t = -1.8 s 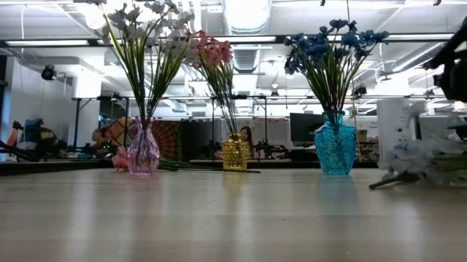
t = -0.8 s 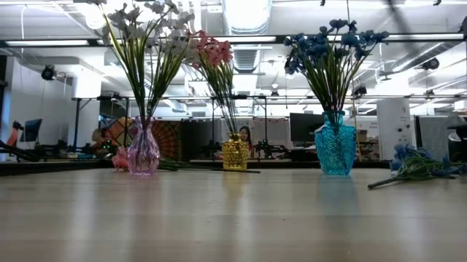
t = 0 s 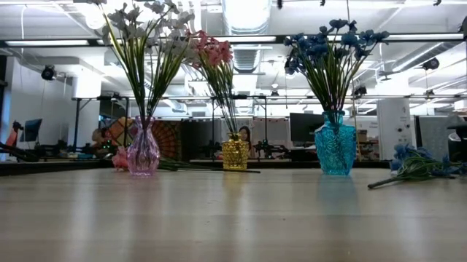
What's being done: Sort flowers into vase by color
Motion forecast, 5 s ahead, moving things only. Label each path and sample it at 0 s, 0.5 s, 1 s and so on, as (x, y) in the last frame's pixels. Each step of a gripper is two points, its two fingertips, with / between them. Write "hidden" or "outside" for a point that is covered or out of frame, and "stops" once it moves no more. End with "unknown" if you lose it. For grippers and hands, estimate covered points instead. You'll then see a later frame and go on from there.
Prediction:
white flower bunch: (279, 4) (257, 3) (247, 2) (232, 4) (195, 17) (158, 29) (156, 29) (158, 25) (147, 15) (147, 16) (147, 21)
robot's left gripper: outside outside outside outside outside (172, 30)/(172, 30) (168, 32)/(168, 32) (173, 26)/(173, 26) outside outside outside

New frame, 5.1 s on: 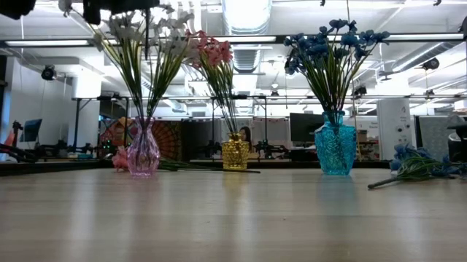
white flower bunch: (147, 22) (150, 25) (150, 26) (153, 28) (155, 29) (156, 31) (158, 33) (160, 34) (162, 35) (165, 37) (169, 38)
robot's left gripper: (158, 2)/(158, 2) (160, 21)/(160, 21) (160, 23)/(161, 23) (164, 30)/(164, 30) (165, 32)/(165, 31) (164, 39)/(165, 39) (166, 44)/(166, 44) (166, 46)/(167, 46) (169, 48)/(170, 48) (171, 53)/(171, 53) (174, 55)/(174, 55)

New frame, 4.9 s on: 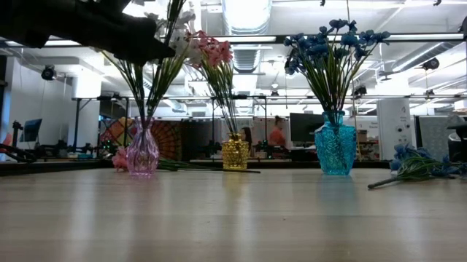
white flower bunch: (169, 38) (170, 41) (171, 42) (170, 41) (172, 41) (176, 42) (178, 43) (180, 43) (184, 41) (183, 38) (169, 34)
robot's left gripper: (174, 53)/(174, 53) (172, 61)/(173, 61) (172, 63)/(172, 64) (173, 64)/(173, 64) (174, 59)/(175, 59) (177, 68)/(177, 68) (177, 69)/(178, 69) (177, 68)/(178, 69) (176, 66)/(177, 67) (183, 61)/(183, 61) (188, 29)/(188, 29)

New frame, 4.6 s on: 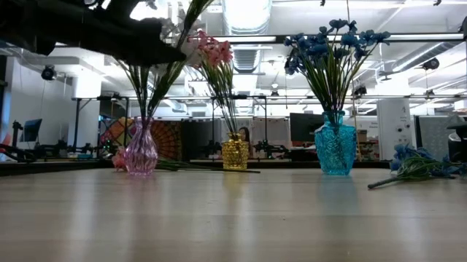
white flower bunch: (183, 37) (165, 33) (147, 28) (141, 26) (154, 27) (166, 27) (168, 30) (164, 34) (163, 36) stops
robot's left gripper: (184, 57)/(185, 57) (186, 19)/(186, 19) outside outside outside outside outside outside stops
robot's right gripper: outside outside outside outside outside outside outside (165, 7)/(166, 8) (163, 17)/(164, 17) (163, 20)/(164, 20) (161, 29)/(162, 29)

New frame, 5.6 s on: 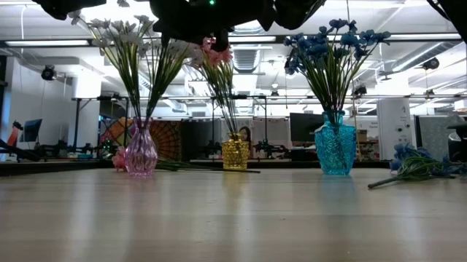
white flower bunch: (163, 40) (160, 40) (158, 40) (158, 40) (158, 40) (159, 41) (160, 42) (160, 43) (160, 44) (161, 46) (160, 49)
robot's right gripper: (158, 28)/(165, 31) (152, 32)/(165, 39) (159, 45)/(179, 51) (159, 43)/(178, 50) (156, 47)/(160, 49) (157, 46)/(159, 47) (158, 50)/(159, 51) (158, 52)/(159, 52) (160, 56)/(161, 56) (159, 62)/(161, 62) (160, 65)/(161, 65)

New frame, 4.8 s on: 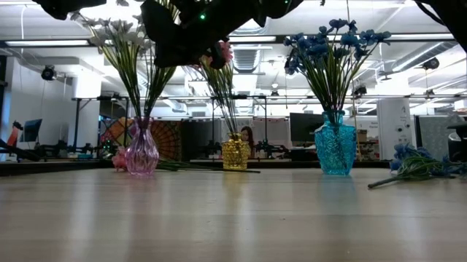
white flower bunch: (161, 48) (160, 50) (156, 54) (151, 58) (146, 62) stops
robot's right gripper: (160, 62)/(161, 63) (160, 65)/(162, 66) (152, 59)/(165, 64) (172, 56)/(186, 61) (228, 43)/(236, 48) (288, 23)/(287, 32) (243, 59)/(251, 64) (203, 99)/(216, 97) (204, 143)/(216, 136) (201, 150)/(214, 142) (215, 160)/(227, 152)

